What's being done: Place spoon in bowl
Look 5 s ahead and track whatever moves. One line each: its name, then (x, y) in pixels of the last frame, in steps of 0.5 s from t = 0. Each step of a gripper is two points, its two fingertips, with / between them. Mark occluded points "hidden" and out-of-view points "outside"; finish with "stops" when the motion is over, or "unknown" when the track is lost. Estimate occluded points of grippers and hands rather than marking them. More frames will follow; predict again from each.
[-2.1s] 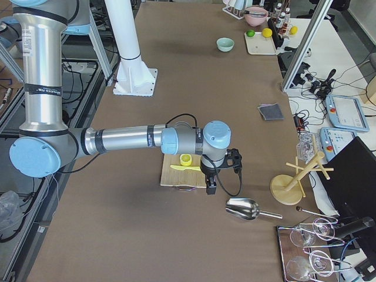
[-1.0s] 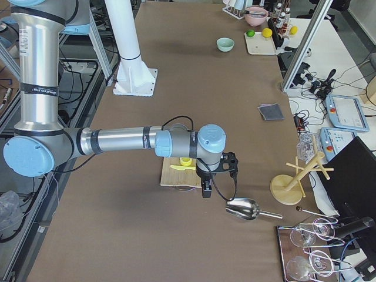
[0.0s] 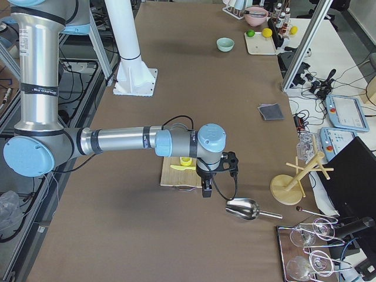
robot's left gripper: outside outside outside outside outside (220, 5)/(219, 9) (225, 26)/(223, 29) (223, 38)/(220, 42) (222, 40)/(220, 44) (224, 39)/(224, 39) (231, 41)/(231, 41)
robot's right gripper: (203, 173)/(205, 194) (203, 173)/(205, 193) (204, 171)/(206, 192) (204, 171)/(206, 191) (206, 167)/(209, 187) (219, 151)/(224, 171) (224, 147)/(231, 166) (222, 147)/(230, 165) (221, 144)/(229, 161) (219, 142)/(228, 159) (216, 135)/(224, 151)

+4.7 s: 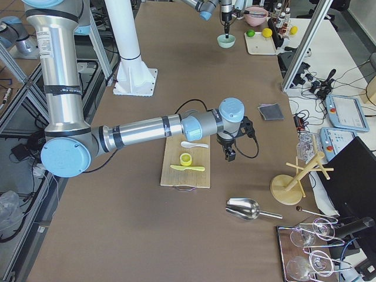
light green bowl: (226, 41) (225, 51) (224, 61) (214, 72) (209, 77) (208, 79) stops
white spoon: (194, 145) (194, 145) (194, 145) (194, 145) (194, 145) (194, 145) (194, 145) (194, 145) (195, 140) (201, 126) (206, 112)
robot's left gripper: (226, 38)/(226, 38) (231, 45)/(231, 45) (225, 56)/(225, 57) (212, 69)/(212, 69) (207, 75)/(207, 75) (210, 67)/(210, 71) (217, 59)/(216, 64) (219, 57)/(218, 62) (220, 53)/(219, 57) (228, 35)/(226, 40) (235, 11)/(231, 17)
robot's right gripper: (219, 141)/(227, 158) (215, 130)/(222, 146) (210, 131)/(214, 146) (207, 135)/(208, 150) (206, 133)/(206, 147) (203, 132)/(202, 146) (201, 136)/(200, 150) (200, 139)/(200, 151) (200, 144)/(200, 147) (202, 136)/(202, 138) (211, 112)/(212, 115)

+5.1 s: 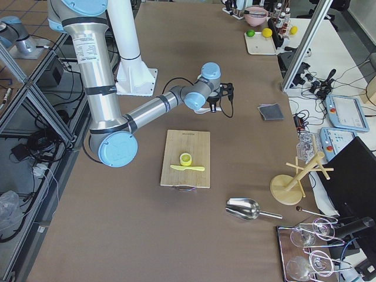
white spoon: (207, 110) (214, 93) (220, 77) (219, 75) (218, 73) (216, 74) (214, 78) (211, 80) stops
robot's left gripper: (234, 9)/(231, 15) (230, 7)/(226, 14) (225, 8)/(221, 14) (222, 7)/(220, 14) (223, 5)/(220, 12) (223, 5)/(221, 11) (223, 4)/(221, 11) (224, 4)/(222, 11) (224, 4)/(222, 11) (224, 5)/(221, 12) (220, 8)/(217, 14)
robot's right gripper: (213, 108)/(214, 110) (224, 85)/(224, 87) (226, 73)/(227, 75) (228, 67)/(229, 69) (223, 68)/(223, 70) (221, 73)/(221, 74) (220, 66)/(223, 73) (235, 66)/(237, 78) (242, 97)/(244, 112) (228, 139)/(230, 157) (211, 166)/(212, 186)

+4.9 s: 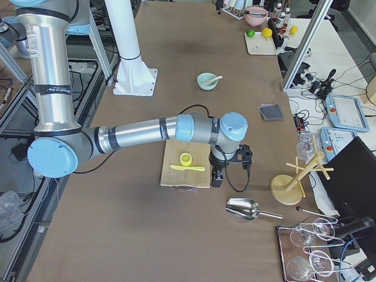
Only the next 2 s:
robot's left gripper: (221, 8)/(218, 14) outside/(214, 5) outside stops
robot's right gripper: (213, 163)/(214, 183) (202, 175)/(201, 195) (200, 171)/(199, 192) (199, 168)/(198, 188) (199, 169)/(197, 189)

